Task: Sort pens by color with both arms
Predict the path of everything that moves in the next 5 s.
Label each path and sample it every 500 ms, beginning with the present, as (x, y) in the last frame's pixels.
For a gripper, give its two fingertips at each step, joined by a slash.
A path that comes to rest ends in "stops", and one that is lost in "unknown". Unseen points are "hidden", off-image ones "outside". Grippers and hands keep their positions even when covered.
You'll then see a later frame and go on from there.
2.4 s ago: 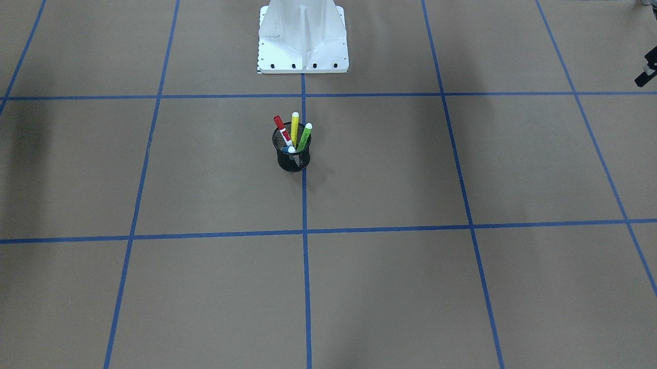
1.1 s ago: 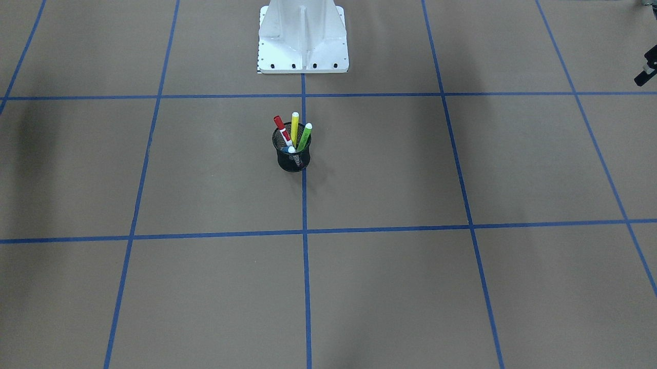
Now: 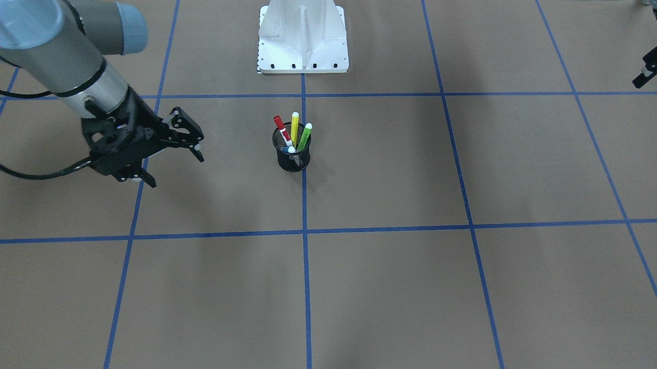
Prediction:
robot's right gripper: (199, 161)/(155, 184) (269, 150)/(230, 171) (306, 156)/(269, 173) (305, 155)/(271, 167) (298, 151)/(269, 160) (304, 146)/(275, 155) (302, 146)/(277, 155) (299, 148)/(281, 155) (298, 151)/(283, 157) stops

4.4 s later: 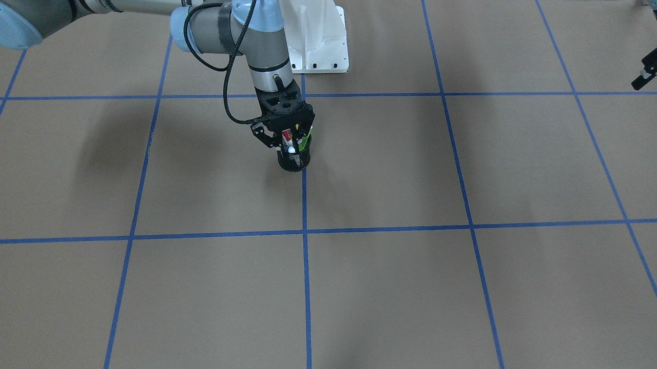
blue pen: (292, 152) (291, 151) (290, 144) (277, 144) (253, 159) (239, 180) (242, 195) hidden hidden (278, 217) (284, 212)
robot's left gripper: outside/(635, 88) outside/(635, 88) outside/(632, 90) (640, 113)/(606, 104) (590, 126)/(557, 117) (481, 124)/(448, 119) (407, 114)/(367, 116) (368, 126)/(325, 132) (364, 127)/(321, 133) stops
robot's right gripper: (297, 153)/(284, 157) (294, 153)/(287, 156) (295, 147)/(288, 149) (283, 148)/(275, 150) (257, 162)/(248, 164) (247, 194)/(238, 196) (261, 215)/(253, 216) (264, 218)/(256, 219) (269, 211)/(261, 212) (272, 211)/(257, 214) (265, 224)/(221, 233)

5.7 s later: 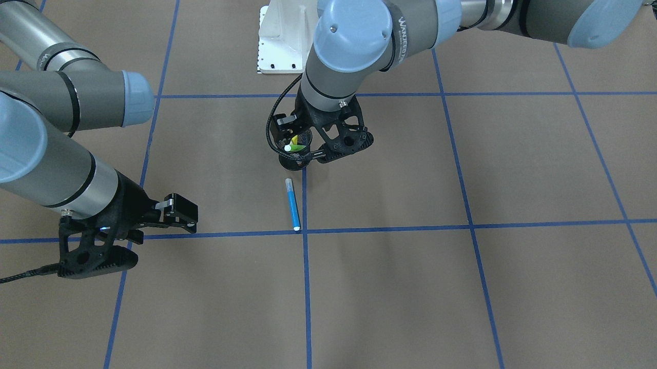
robot's left gripper: (325, 128)/(287, 140) (316, 120)/(282, 134) (307, 114)/(276, 127) (295, 119)/(263, 132) (290, 123)/(260, 134) (287, 121)/(261, 132) (286, 121)/(263, 130) (283, 120)/(265, 128) (282, 121)/(267, 128) (282, 122)/(270, 128) (282, 123)/(274, 127)
robot's right gripper: (194, 228)/(146, 238) (189, 221)/(141, 231) (193, 218)/(146, 226) (197, 216)/(150, 223) (197, 216)/(151, 222) (199, 214)/(152, 221) (201, 213)/(155, 221) (204, 213)/(158, 219) stops

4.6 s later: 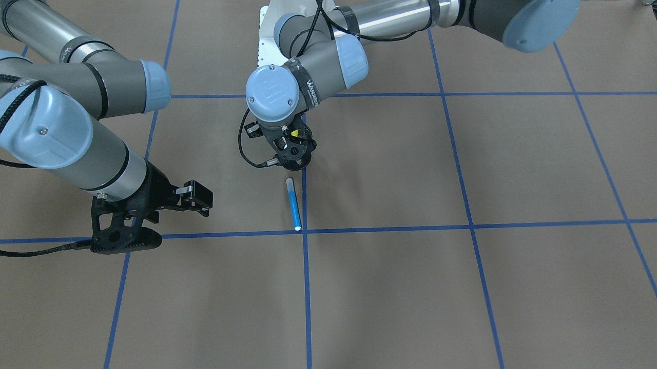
white marker with red cap: hidden hidden hidden (283, 129) (278, 113) (273, 95) (285, 130) (305, 169) (325, 205) (332, 221) (322, 211)
robot's left gripper: (283, 123)/(271, 128) (282, 123)/(274, 127) (280, 121)/(273, 124) (276, 106)/(269, 109) (270, 74)/(262, 77) (273, 69)/(264, 71) (296, 116)/(286, 117) (330, 180)/(320, 182) (348, 216)/(339, 217) (339, 213)/(331, 214) (328, 207)/(319, 207)

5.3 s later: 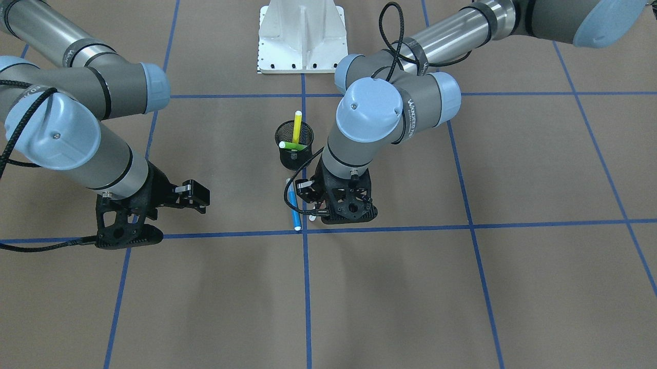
white marker with red cap: (317, 205) (332, 206) (342, 206) stops
robot's left gripper: (326, 205)/(317, 205) (325, 203)/(313, 203) (348, 186)/(326, 186) (384, 160)/(361, 157) (408, 161)/(385, 159) (428, 157)/(404, 155) (432, 157)/(408, 155) stops
robot's right gripper: (203, 209)/(159, 215) (203, 209)/(159, 215) (220, 208)/(176, 210) (260, 195)/(218, 190) (284, 186)/(249, 171) (305, 163)/(275, 145) (295, 142)/(267, 124) (291, 147)/(266, 129) (288, 150)/(267, 134) (292, 154)/(273, 139) (292, 153)/(275, 139)

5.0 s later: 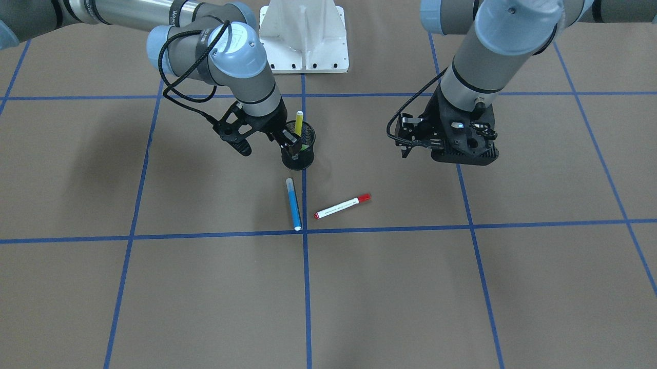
green pen: (296, 147) (296, 147) (297, 146) (298, 146) (298, 145) (298, 143) (296, 139) (293, 136) (305, 148) (327, 170) (349, 192)
robot's left gripper: (436, 157)/(407, 155) (445, 156)/(403, 152) (447, 154)/(402, 150) (446, 152)/(401, 147) (446, 152)/(401, 147) (447, 153)/(401, 148) (447, 153)/(401, 149) (447, 153)/(402, 148) (452, 143)/(406, 138) (458, 129)/(413, 122) (462, 122)/(417, 116)
robot's right gripper: (292, 153)/(275, 140) (293, 152)/(276, 138) (291, 150)/(278, 139) (288, 150)/(279, 142) (286, 148)/(281, 144) (289, 144)/(284, 139) (284, 138)/(280, 134) (277, 137)/(272, 132) (285, 151)/(279, 146) (312, 186)/(306, 182) (340, 200)/(332, 197)

